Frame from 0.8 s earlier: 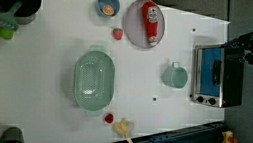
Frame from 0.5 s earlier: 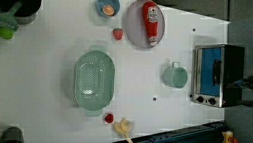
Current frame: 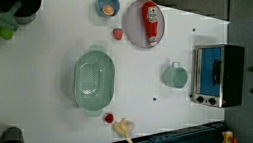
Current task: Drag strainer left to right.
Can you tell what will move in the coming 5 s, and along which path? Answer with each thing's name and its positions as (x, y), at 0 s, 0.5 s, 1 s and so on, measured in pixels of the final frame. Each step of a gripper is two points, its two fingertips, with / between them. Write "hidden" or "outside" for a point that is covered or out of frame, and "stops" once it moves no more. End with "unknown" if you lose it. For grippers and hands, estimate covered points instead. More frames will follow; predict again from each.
green oval strainer: (94, 81) (94, 81) (94, 81) (94, 81) (96, 81) (97, 81) (102, 80) (116, 77) (133, 73) (144, 75) (155, 76)
black robot gripper: (247, 70)/(251, 91) (202, 69)/(206, 91) (157, 69)/(161, 90) (112, 68)/(116, 90) (106, 70)/(110, 91) (102, 72)/(106, 92) (104, 72)/(107, 90) (122, 69)/(124, 87) (138, 66)/(139, 83) (148, 67)/(149, 83) (157, 67)/(159, 83)

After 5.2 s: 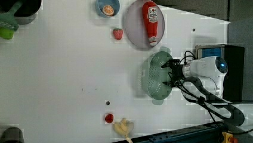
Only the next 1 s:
black robot gripper: (161, 67)/(162, 83) (162, 62)/(166, 78) (178, 53)/(188, 68)

